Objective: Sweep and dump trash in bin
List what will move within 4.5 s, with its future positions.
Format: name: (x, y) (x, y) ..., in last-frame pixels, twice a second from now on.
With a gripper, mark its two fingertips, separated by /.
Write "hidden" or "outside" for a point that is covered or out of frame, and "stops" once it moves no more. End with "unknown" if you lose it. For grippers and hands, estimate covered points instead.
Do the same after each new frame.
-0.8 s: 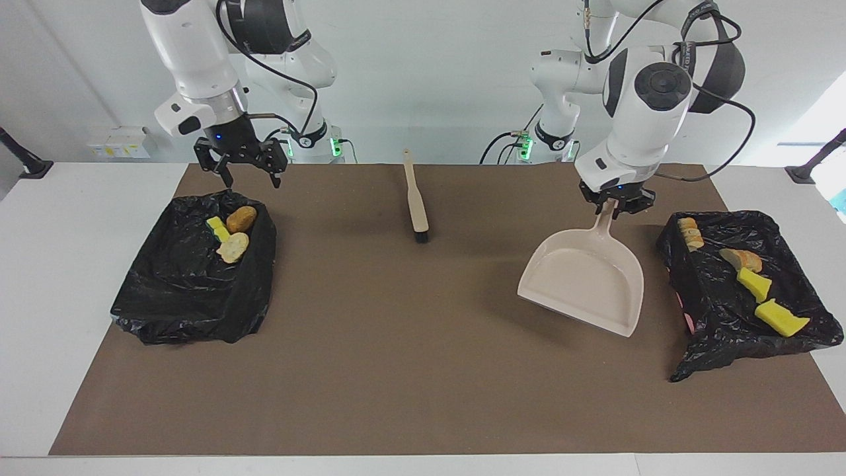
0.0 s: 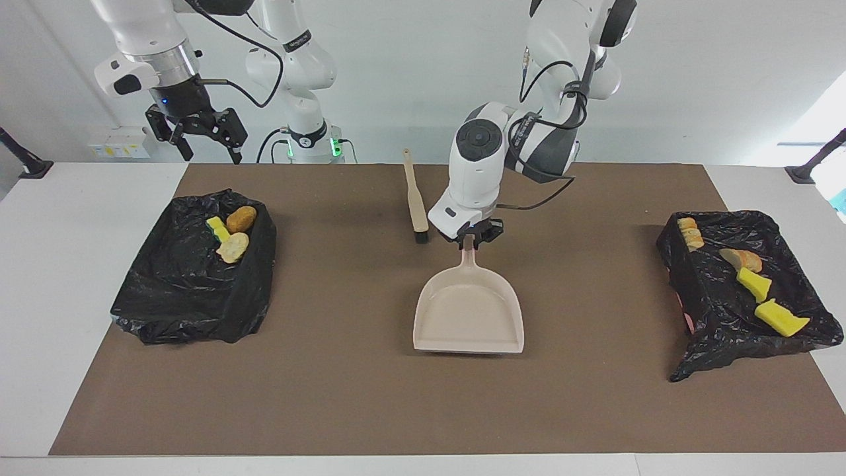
beige dustpan: (468, 305) (436, 328) (428, 332) stops
robot's left gripper: (462, 247)/(475, 247) (426, 271)/(438, 270) (415, 275)/(440, 273) (475, 277)/(516, 273) (561, 277)/(605, 278) (639, 246)/(685, 251) (651, 199)/(699, 204) (650, 179)/(698, 185) stops

